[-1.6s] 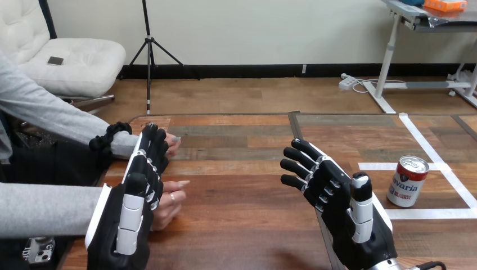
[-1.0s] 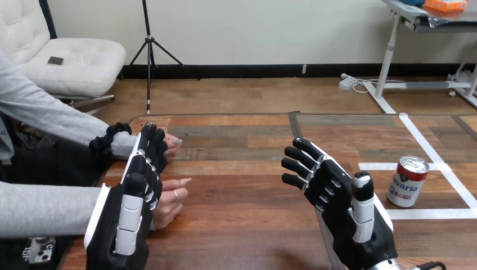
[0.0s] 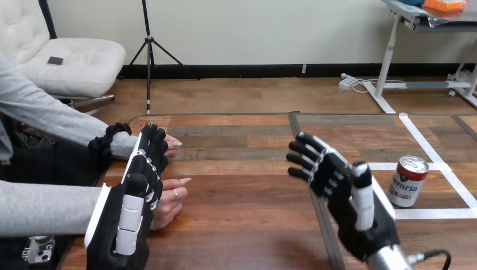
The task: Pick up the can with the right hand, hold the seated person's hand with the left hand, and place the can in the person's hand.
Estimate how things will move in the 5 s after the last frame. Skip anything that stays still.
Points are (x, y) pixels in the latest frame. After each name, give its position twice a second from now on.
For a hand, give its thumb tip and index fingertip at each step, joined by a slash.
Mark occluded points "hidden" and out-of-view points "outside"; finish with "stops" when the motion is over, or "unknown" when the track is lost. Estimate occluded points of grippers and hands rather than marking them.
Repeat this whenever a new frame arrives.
right robot hand: (361, 166)/(299, 136) (377, 146)/(315, 115) (393, 126)/(330, 94) (408, 109)/(347, 78) (420, 104)/(367, 78) (436, 102)/(387, 82) (449, 103)/(406, 84) (456, 103)/(420, 85) (460, 104)/(433, 87) (448, 109)/(442, 93) (436, 115)/(452, 95)

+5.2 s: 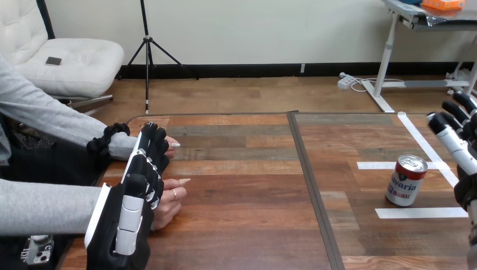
right robot hand: (432, 117)/(455, 95) (421, 124)/(461, 94) (413, 130)/(463, 95) (410, 133)/(463, 98) (407, 136)/(462, 102) (402, 143)/(456, 110) (397, 151)/(448, 119) (396, 154)/(446, 125) (395, 158)/(444, 131) (391, 160)/(440, 134) (387, 167)/(436, 140)

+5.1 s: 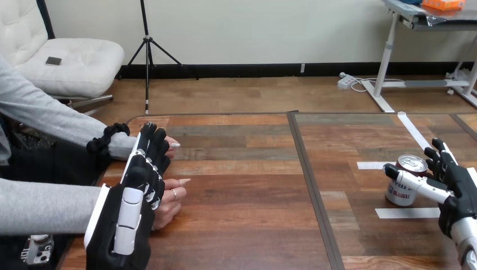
right robot hand: (386, 169)/(434, 142) (381, 172)/(428, 144) (378, 175)/(424, 146) (377, 179)/(422, 150) (377, 182)/(419, 153) (379, 182)/(415, 154) (384, 179)/(413, 155) (387, 177)/(409, 156) (389, 175)/(408, 158) stops

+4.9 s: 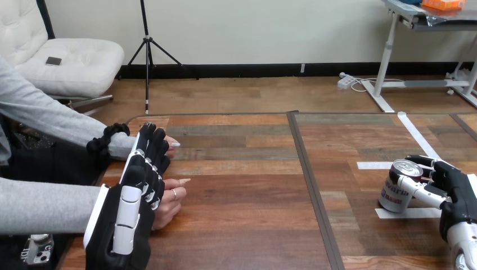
red and white drink can: (400, 186) (399, 187) (399, 190) (398, 193) (399, 192) (399, 192) (399, 191) (398, 188) (392, 184) (388, 176) (384, 168)
right robot hand: (391, 175)/(407, 158) (390, 175)/(406, 159) (389, 175)/(406, 161) (385, 177)/(406, 164) (383, 176)/(405, 163) (384, 176)/(406, 163) (384, 174)/(406, 161) (382, 173)/(404, 159) (376, 171)/(397, 154) (370, 165)/(392, 145) (366, 158)/(388, 136)

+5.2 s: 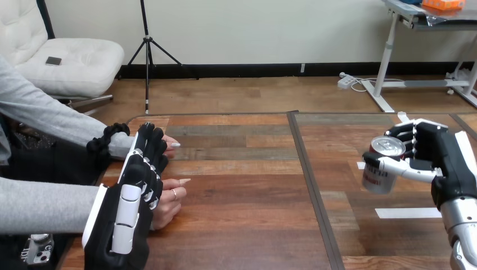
red and white drink can: (383, 165) (382, 160) (382, 157) (380, 158) (379, 158) (378, 158) (376, 159) stops
left robot hand: (136, 168)/(147, 125) (142, 168)/(148, 125) (170, 176)/(162, 128) (183, 195)/(158, 133) (189, 213)/(152, 135) (178, 214)/(148, 132) (169, 211)/(145, 128) (166, 211)/(150, 129) (159, 213)/(150, 135) (157, 219)/(148, 145) (156, 226)/(151, 157)
right robot hand: (364, 156)/(386, 133) (362, 151)/(384, 127) (361, 148)/(383, 124) (360, 149)/(381, 124) (359, 149)/(379, 125) (359, 149)/(379, 125) (357, 150)/(376, 125) stops

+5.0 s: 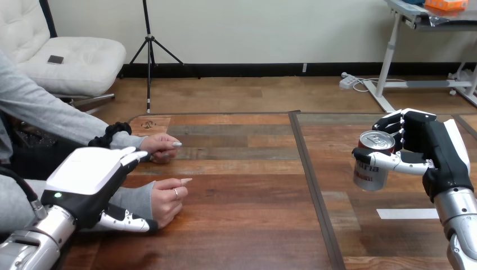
left robot hand: (156, 226)/(151, 157) (152, 231)/(146, 162) (148, 236)/(142, 168) (144, 239)/(137, 172) (138, 235)/(133, 167) (133, 231)/(124, 165) (130, 229)/(124, 166) (130, 230)/(128, 173) (129, 231)/(131, 180) (129, 231)/(133, 185) (127, 232)/(133, 188)

